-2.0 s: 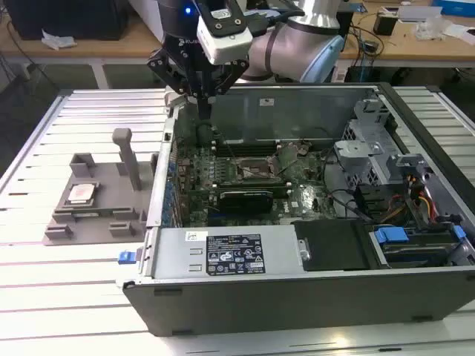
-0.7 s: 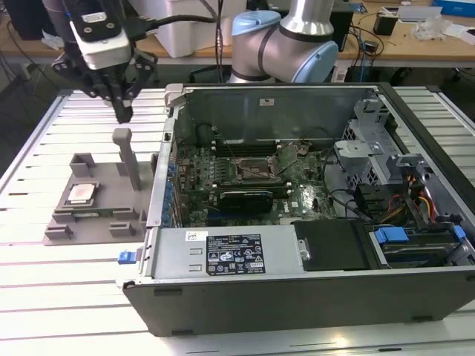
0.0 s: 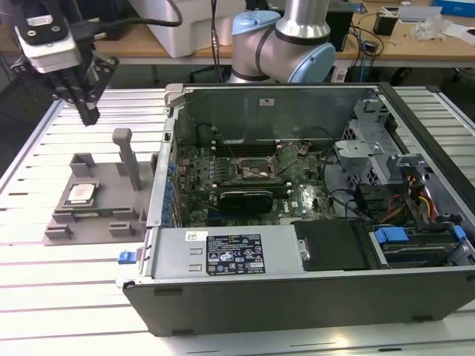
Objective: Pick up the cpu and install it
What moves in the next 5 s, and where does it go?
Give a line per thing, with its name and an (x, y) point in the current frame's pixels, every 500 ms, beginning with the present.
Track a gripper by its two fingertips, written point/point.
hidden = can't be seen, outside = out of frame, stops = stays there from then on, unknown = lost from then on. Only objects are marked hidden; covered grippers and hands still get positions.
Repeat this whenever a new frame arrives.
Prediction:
gripper: (98, 121)/(98, 121) (71, 125)/(70, 125) (49, 127)/(49, 127) (31, 128)/(30, 128) (30, 128)/(30, 128) (40, 128)/(19, 128) (45, 129)/(11, 129) (57, 134)/(24, 135) (62, 143)/(29, 144) (64, 148)/(32, 149) (68, 155)/(36, 156)

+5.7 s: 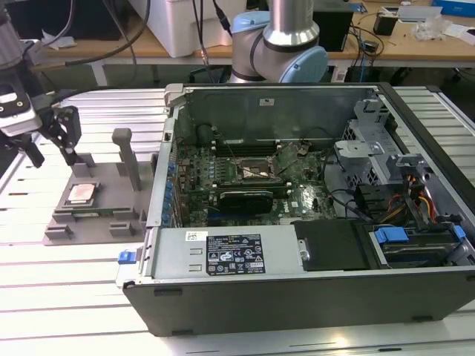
gripper: (72, 162)/(41, 164) (74, 167)/(44, 168) (76, 171)/(47, 172) (79, 175)/(50, 177) (82, 179)/(54, 180) (85, 182)/(57, 183) (87, 186)/(60, 187) (90, 189)/(63, 190) (92, 192)/(65, 193) stops

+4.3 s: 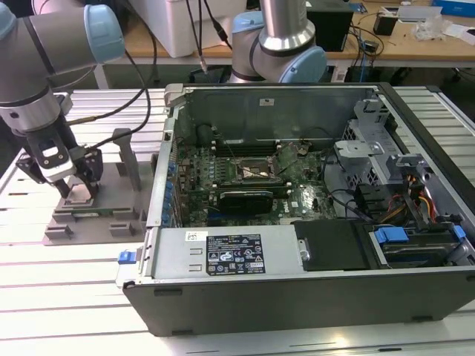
square silver CPU: (81, 193) (81, 193) (80, 193) (78, 193) (77, 193) (72, 185) (63, 171) (56, 159) (48, 146) (39, 131) (27, 113)
gripper: (93, 193)/(67, 195) (94, 193)/(68, 195) (94, 194)/(68, 196) (91, 194)/(65, 196) (89, 194)/(66, 196) (86, 187)/(62, 189) (80, 175)/(55, 177) (72, 159)/(45, 160) (65, 145)/(37, 147) (59, 133)/(30, 135) (49, 114)/(19, 115)

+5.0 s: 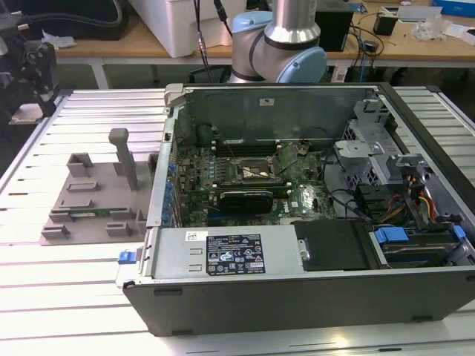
square silver CPU: (27, 113) (46, 113) (65, 113) (89, 113) (112, 113) (131, 113) (145, 114) (164, 116) (187, 120) (210, 122) (231, 124)
gripper: (49, 114)/(19, 115) (54, 113)/(24, 115) (84, 113)/(55, 115) (106, 113)/(76, 115) (130, 113)/(101, 115) (150, 114)/(121, 115) (167, 116)/(138, 117) (185, 118)/(157, 119) (206, 121)/(179, 122) (221, 124)/(195, 124) (244, 125)/(219, 126)

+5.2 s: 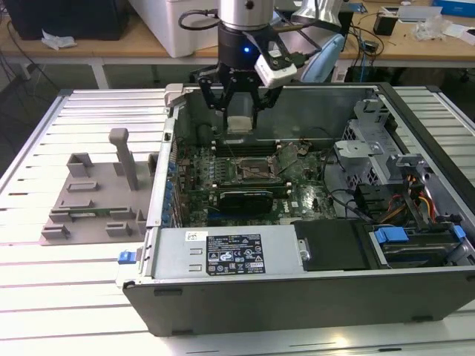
square silver CPU: (240, 125) (246, 126) (251, 128) (257, 130) (262, 131) (261, 131) stops
gripper: (250, 126)/(226, 126) (264, 127)/(241, 128) (273, 131)/(250, 132) (273, 132)/(250, 132) (273, 133)/(250, 132) (273, 134)/(250, 131) (273, 135)/(251, 130) stops

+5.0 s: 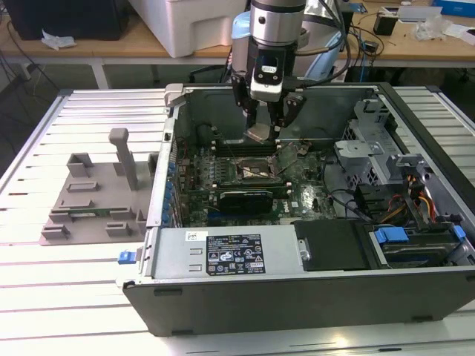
square silver CPU: (258, 133) (258, 133) (257, 134) (257, 134) (257, 134) (256, 134) (256, 134) (256, 135) (257, 137) (261, 143) (263, 146)
gripper: (271, 138)/(252, 129) (270, 139)/(253, 128) (269, 140)/(254, 128) (267, 141)/(255, 128) (266, 142)/(255, 129) (265, 142)/(256, 129) (264, 143)/(257, 129) (263, 143)/(257, 129) (262, 145)/(258, 131) (267, 151)/(263, 137) (268, 157)/(264, 143)

